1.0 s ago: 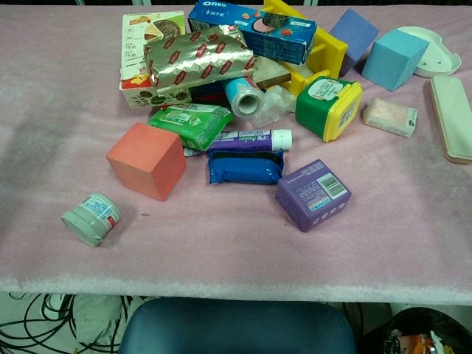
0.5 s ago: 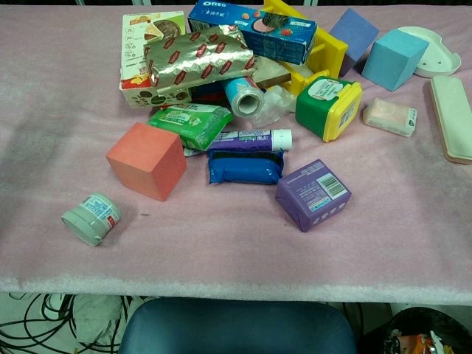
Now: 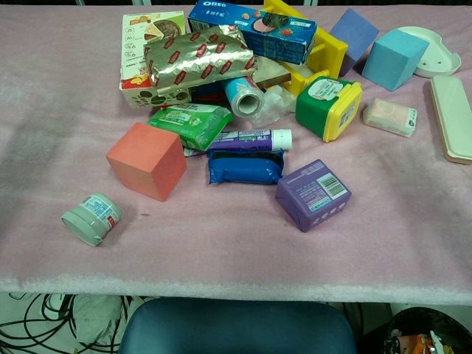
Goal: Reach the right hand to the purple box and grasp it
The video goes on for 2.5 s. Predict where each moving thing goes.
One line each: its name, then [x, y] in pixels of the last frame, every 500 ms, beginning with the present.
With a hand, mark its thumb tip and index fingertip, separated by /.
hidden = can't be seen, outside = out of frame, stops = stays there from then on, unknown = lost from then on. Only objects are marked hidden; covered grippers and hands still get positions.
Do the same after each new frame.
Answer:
purple box: [313, 195] [313, 195] [313, 195] [318, 201] [343, 174] [426, 113]
right robot hand: outside [399, 243]/[328, 133] [354, 236]/[290, 141] [324, 235]/[281, 172] [336, 206]/[305, 158] outside

